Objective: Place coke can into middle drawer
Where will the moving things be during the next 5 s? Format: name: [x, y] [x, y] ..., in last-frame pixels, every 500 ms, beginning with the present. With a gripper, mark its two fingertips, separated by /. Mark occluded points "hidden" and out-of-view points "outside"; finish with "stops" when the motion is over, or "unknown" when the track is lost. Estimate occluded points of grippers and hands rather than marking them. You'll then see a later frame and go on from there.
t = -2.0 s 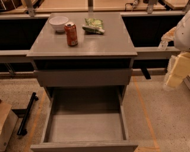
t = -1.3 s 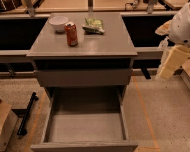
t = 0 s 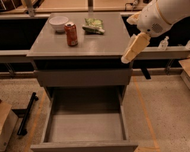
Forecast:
red coke can: [71, 34] [71, 34] [71, 34] [71, 34] [71, 34] [71, 34] [71, 34] [71, 34] [71, 35] [71, 35] [76, 38]
robot gripper: [124, 61]/[128, 21] [110, 59]/[118, 23] [101, 58]/[112, 25] [96, 57]/[108, 25] [89, 55]/[101, 26] [79, 53]/[93, 27] [71, 49]/[83, 26] [65, 42]/[79, 20] [63, 38]/[75, 20] [63, 37]/[72, 24] [69, 39]/[76, 28]

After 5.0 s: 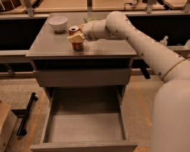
red coke can: [76, 38] [76, 38] [74, 36] [74, 36] [80, 41] [86, 46] [88, 47] [88, 54] [90, 65] [93, 73] [91, 79]
robot gripper: [69, 39]/[76, 28] [68, 40]/[75, 30] [67, 39]/[73, 28] [67, 39]/[74, 28] [72, 43]/[79, 33] [78, 47]/[85, 38] [80, 48]/[88, 39] [79, 56]/[87, 45] [81, 68]/[89, 57] [85, 76]/[92, 65] [83, 83]/[90, 70]

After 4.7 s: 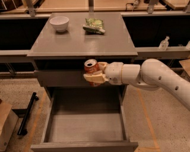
red coke can: [93, 73] [90, 82] [89, 88] [89, 92] [88, 96] [88, 99] [86, 102] [83, 106] [80, 110] [78, 111] [74, 115]
robot gripper: [85, 76]/[92, 64] [83, 86]/[89, 73] [82, 92]/[88, 80] [83, 96]/[88, 84] [83, 100]/[88, 88] [83, 103]/[88, 92] [81, 107]/[86, 95] [79, 110]/[84, 98] [75, 114]/[80, 102] [74, 116]/[78, 104] [70, 121]/[74, 108]

